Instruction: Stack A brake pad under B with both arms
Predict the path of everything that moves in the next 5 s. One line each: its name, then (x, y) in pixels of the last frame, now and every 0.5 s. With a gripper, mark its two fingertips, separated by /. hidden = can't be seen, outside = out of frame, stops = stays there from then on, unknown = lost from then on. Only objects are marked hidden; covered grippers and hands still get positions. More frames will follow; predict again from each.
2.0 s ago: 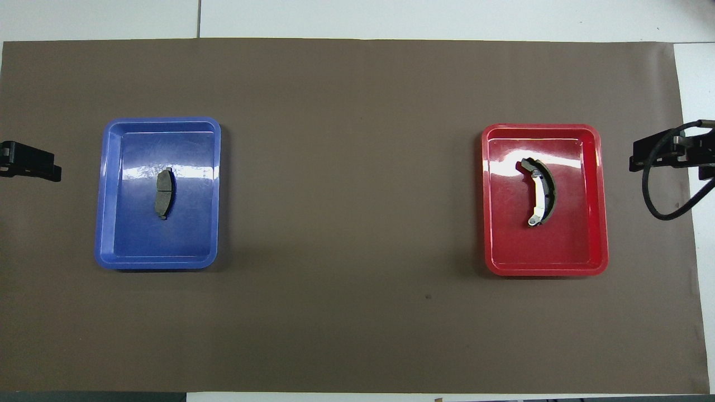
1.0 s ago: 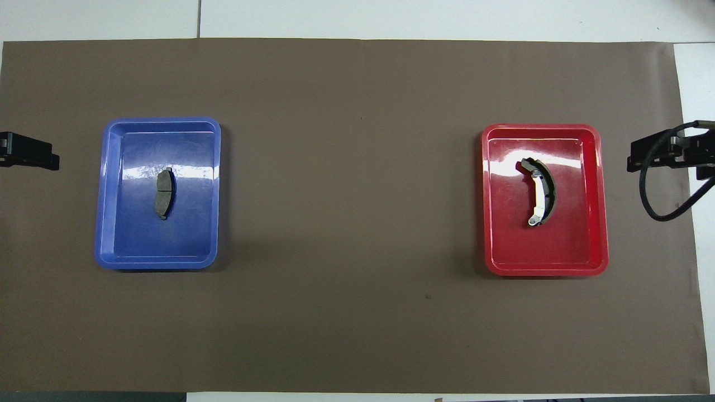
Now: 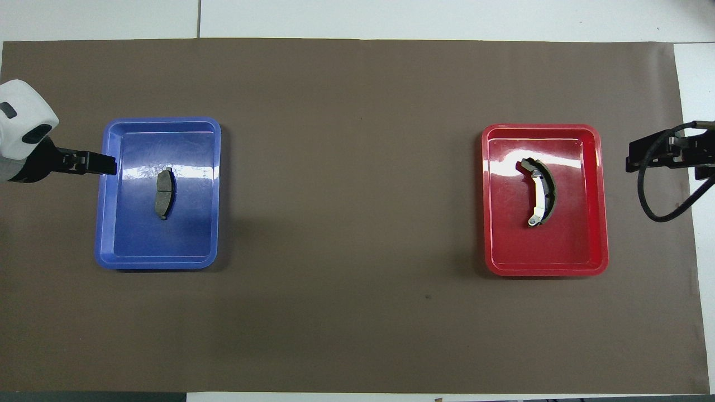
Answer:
dark grey brake pad: (165, 193) (165, 193) (165, 193) (165, 193) (178, 190) (227, 188) (299, 195) (331, 198) stops
robot's left gripper: (110, 167)/(58, 164) (158, 177)/(115, 174) (173, 190)/(134, 188) (178, 195)/(148, 193) (175, 196)/(159, 195) (236, 186)/(219, 186) (320, 194)/(304, 197) (339, 199)/(323, 201) (345, 197)/(316, 200) (308, 180)/(267, 184) (211, 169)/(167, 173)
robot's right gripper: (697, 171)/(631, 165) (697, 171)/(631, 165) (697, 171)/(631, 165) (697, 171)/(631, 165) (697, 171)/(631, 165) (697, 172)/(631, 165) (698, 172)/(633, 165) (697, 169)/(631, 162) (687, 172)/(624, 165) (633, 164)/(581, 162) (582, 178)/(539, 179)

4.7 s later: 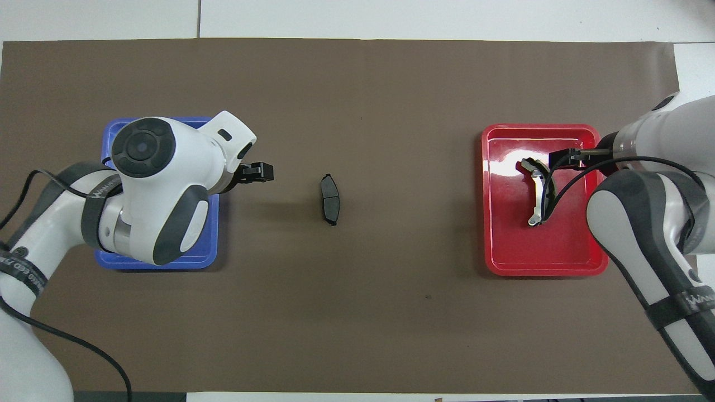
curved brake shoe with silver lever: (540, 192) (540, 192) (540, 192) (540, 192) (537, 195) (515, 181) (463, 167) (395, 167) (355, 177) (339, 187) (337, 184)
robot's left gripper: (262, 175)/(219, 178) (166, 176)/(119, 180) (89, 173)/(33, 174) (62, 173)/(1, 173) (62, 182)/(2, 182) stops
robot's right gripper: (602, 164)/(555, 163) (573, 184)/(532, 187) (559, 188)/(522, 192) (559, 189)/(523, 193) (548, 194)/(530, 196) (544, 188)/(526, 190) (479, 165)/(460, 167) (409, 164)/(391, 165) (371, 176)/(352, 177) (356, 187)/(338, 189) (355, 182)/(337, 183)

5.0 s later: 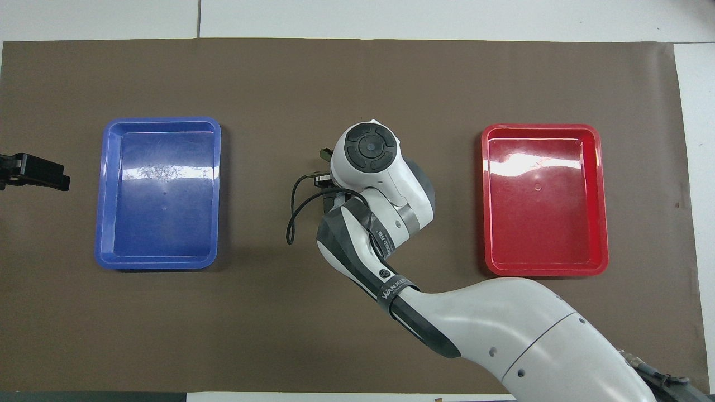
robot's right gripper: (354, 182)/(336, 183) (353, 186)/(336, 188) (353, 187)/(335, 189) (358, 183)/(325, 187) (393, 155)/(351, 155) (542, 112)/(494, 107) (636, 134)/(577, 126) (688, 166)/(622, 154) outside/(652, 161) (702, 178)/(635, 169) (700, 173)/(633, 164)

